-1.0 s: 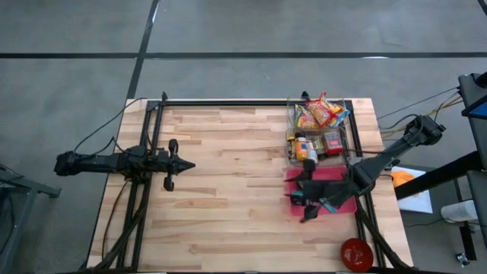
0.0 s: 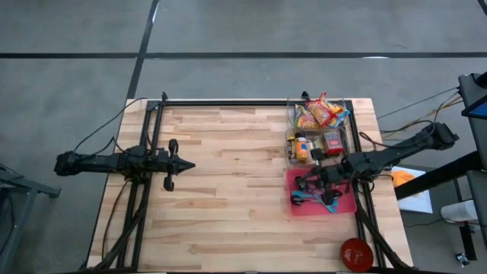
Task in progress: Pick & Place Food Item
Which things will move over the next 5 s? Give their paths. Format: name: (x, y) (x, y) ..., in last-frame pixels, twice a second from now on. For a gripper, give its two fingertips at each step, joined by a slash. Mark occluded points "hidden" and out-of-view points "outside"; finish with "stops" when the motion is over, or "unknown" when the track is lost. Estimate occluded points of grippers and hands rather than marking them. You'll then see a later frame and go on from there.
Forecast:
robot's right gripper: (295, 183)/(295, 183) (311, 176)/(311, 176) (314, 179)/(314, 179) (313, 180)/(313, 180) stops

